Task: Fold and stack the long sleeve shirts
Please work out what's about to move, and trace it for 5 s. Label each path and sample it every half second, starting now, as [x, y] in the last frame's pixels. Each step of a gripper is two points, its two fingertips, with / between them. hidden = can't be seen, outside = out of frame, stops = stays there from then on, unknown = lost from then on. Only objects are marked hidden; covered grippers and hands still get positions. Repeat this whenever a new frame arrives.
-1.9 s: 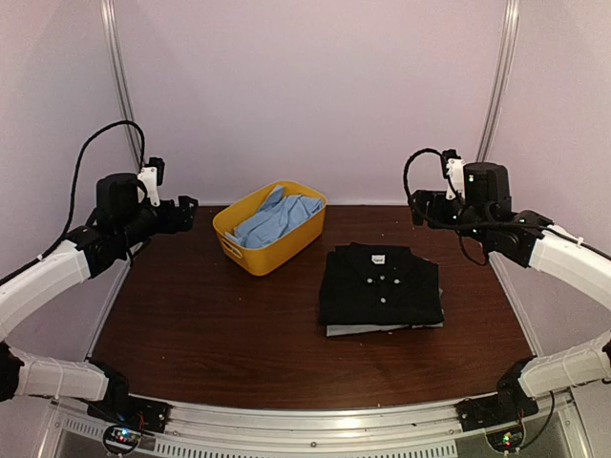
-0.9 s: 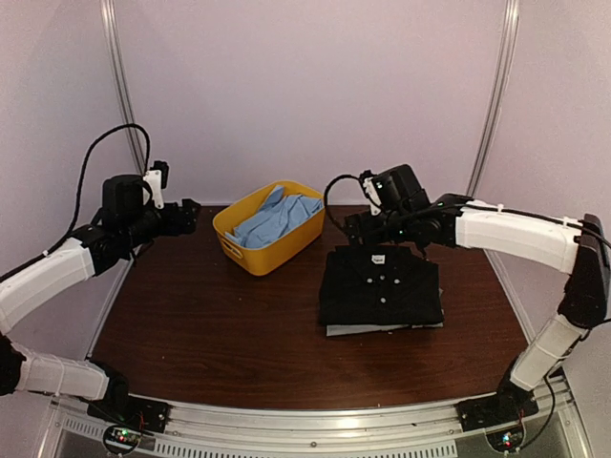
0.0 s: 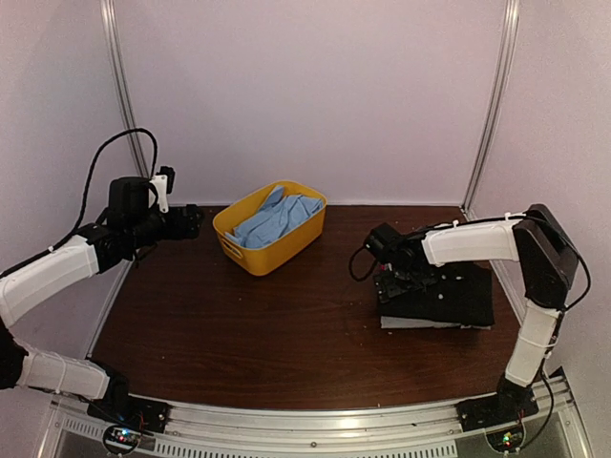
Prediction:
stack of folded shirts with black shirt on top: [434, 286] [464, 285] [464, 285] [467, 279] [471, 265] [471, 255] stops
yellow plastic basket: [270, 227] [270, 227] [270, 227] [270, 227] [270, 227] [270, 227] [270, 227] [270, 227] [268, 226] [225, 219] [207, 217]
light blue long sleeve shirt: [273, 220] [273, 220] [273, 220] [273, 220] [273, 220] [273, 220] [273, 220] [273, 220] [272, 220] [228, 214] [210, 212]
robot's left gripper: [170, 215]/[204, 214] [172, 214]/[205, 213] [181, 215]/[211, 213] [186, 215]/[215, 213] [190, 219]/[219, 216] [191, 243]/[222, 240] [205, 234]/[234, 230] [209, 209]/[238, 210] [206, 211]/[229, 217] [157, 198]/[183, 205] [152, 188]/[182, 185]
robot's right gripper: [388, 292]/[422, 279] [419, 267]/[457, 260] [437, 323]/[475, 323] [438, 323]/[475, 324] [454, 296]/[487, 293] [431, 282]/[466, 276] [401, 296]/[437, 287] [386, 301]/[421, 291] [382, 305]/[417, 294] [378, 305]/[413, 294] [369, 307]/[404, 295]

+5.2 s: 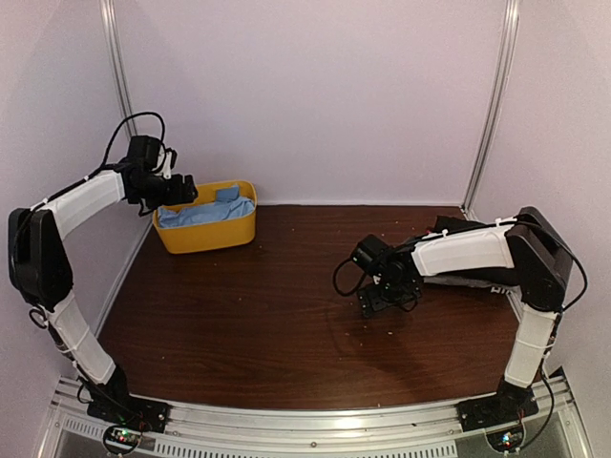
light blue long sleeve shirt: [208, 212] [208, 212] [208, 212] [208, 212] [216, 183] [244, 134] [317, 181] [346, 245] [334, 284] stops
robot's left gripper: [171, 200]/[198, 195] [201, 229]/[224, 224] [219, 191]/[242, 189] [229, 212]/[244, 211] [231, 182]/[232, 182] [225, 57]/[226, 56] [311, 94]/[311, 93] [306, 171]/[320, 169] [240, 229]/[262, 226] [207, 234]/[229, 229] [182, 225]/[204, 219]
robot's right gripper: [368, 307]/[403, 295] [366, 308]/[400, 296] [364, 307]/[398, 295] [363, 306]/[397, 295] [362, 306]/[397, 295] [351, 270]/[387, 265] [399, 212]/[435, 220] [420, 221]/[457, 230] [403, 239]/[439, 245] [395, 247]/[430, 252] [389, 257]/[424, 261]

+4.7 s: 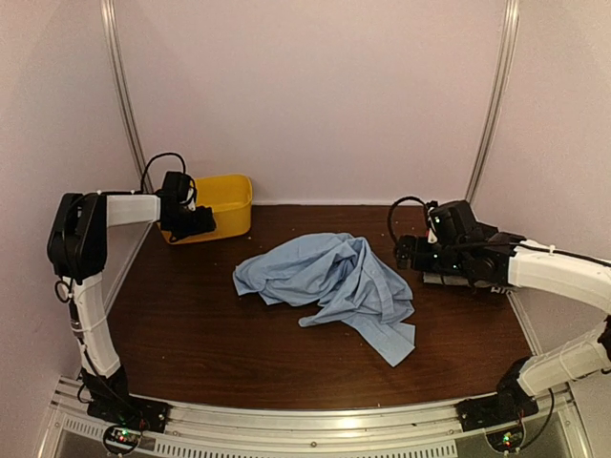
light blue long sleeve shirt: [334, 284] [334, 284] [334, 284] [334, 284] [341, 269] [327, 213] [321, 198] [322, 209] [330, 228] [338, 248] [345, 268]
robot's left gripper: [194, 232]/[215, 226] [186, 226]/[208, 219] [229, 236]/[251, 232] [253, 266]/[272, 268] [263, 255]/[263, 255] [234, 129]/[234, 129] [223, 126]/[224, 126] [226, 135]/[227, 135] [236, 157]/[237, 157] [273, 208]/[277, 209] [252, 206]/[278, 213]
robot's right gripper: [395, 251]/[430, 255] [379, 269]/[414, 269] [352, 276]/[386, 271] [354, 279]/[382, 273] [382, 245]/[384, 245] [411, 166]/[411, 166] [412, 169]/[412, 169] [409, 184]/[409, 184] [408, 200]/[408, 200] [415, 240]/[423, 237] [404, 249]/[433, 239]

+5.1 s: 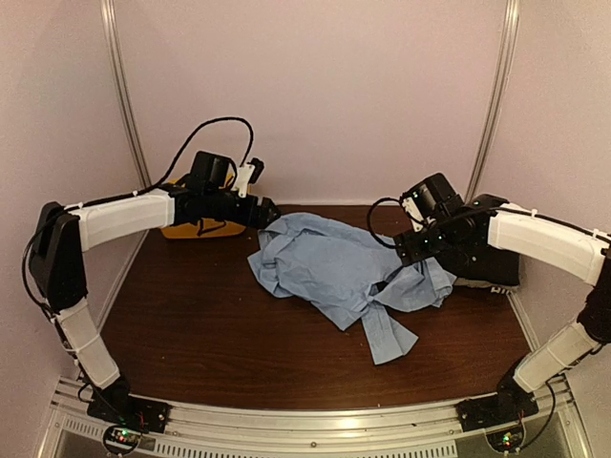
light blue long sleeve shirt: [347, 271] [347, 271] [347, 271] [346, 271] [343, 271] [326, 274] [310, 279] [312, 287] [311, 288] [309, 287] [303, 285]
robot's left gripper: [256, 209]/[281, 216] [282, 279]/[307, 286] [286, 298]/[308, 297] [301, 297]/[305, 296] [274, 250]/[275, 250] [230, 226]/[231, 226] [229, 222]/[229, 222] [243, 246]/[243, 246] [246, 241]/[247, 241] [244, 237]/[244, 237] [227, 222]/[228, 222]
robot's right gripper: [399, 251]/[428, 241] [380, 278]/[409, 272] [392, 292]/[410, 289] [412, 286]/[412, 286] [439, 272]/[439, 272] [435, 267]/[435, 267] [421, 285]/[421, 285] [421, 292]/[436, 287] [404, 291]/[424, 283] [406, 310]/[425, 300] [414, 316]/[433, 305]

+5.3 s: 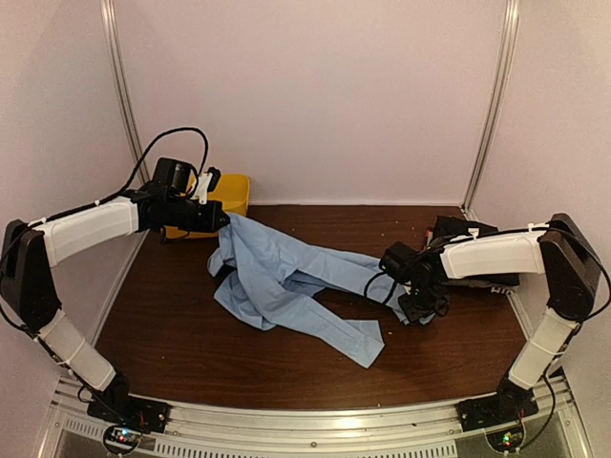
light blue long sleeve shirt: [300, 283] [300, 283] [300, 283] [300, 282] [309, 281] [313, 285] stops
robot's left gripper: [228, 221]/[228, 221] [229, 219]/[229, 219] [229, 219]/[229, 219] [228, 221]/[229, 221] [227, 225]/[228, 225] [239, 244]/[239, 244] [222, 256]/[232, 255] [234, 283]/[252, 280] [223, 302]/[244, 298] [242, 295]/[259, 291] [256, 276]/[264, 274]
robot's right gripper: [414, 316]/[433, 305] [416, 317]/[429, 310] [421, 315]/[424, 314] [422, 295]/[422, 295] [432, 251]/[432, 251] [439, 258]/[439, 258] [429, 267]/[429, 267] [426, 267]/[426, 267] [423, 268]/[423, 268] [422, 270]/[422, 270] [423, 273]/[423, 273]

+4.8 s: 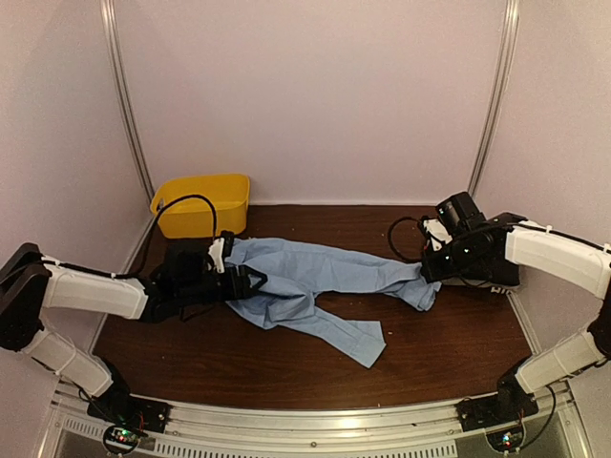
light blue long sleeve shirt: [315, 287] [312, 281] [300, 239] [285, 194] [279, 185] [272, 176] [285, 207] [290, 279] [296, 322] [296, 318] [300, 317]
robot's left gripper: [251, 281]/[266, 278] [257, 266]/[257, 266] [217, 149]/[217, 149] [193, 107]/[194, 107] [218, 104]/[218, 104] [168, 72]/[168, 72] [32, 72]/[31, 72] [175, 116]/[175, 115] [227, 234]/[227, 234] [232, 227]/[232, 227] [224, 233]/[240, 229]
robot's right gripper: [422, 272]/[422, 272] [425, 272]/[425, 272] [444, 175]/[444, 175] [457, 128]/[457, 128] [442, 121]/[442, 121] [458, 102]/[458, 102] [568, 113]/[568, 113] [457, 154]/[457, 154] [403, 244]/[403, 244] [400, 234]/[400, 234] [398, 228]/[409, 228]

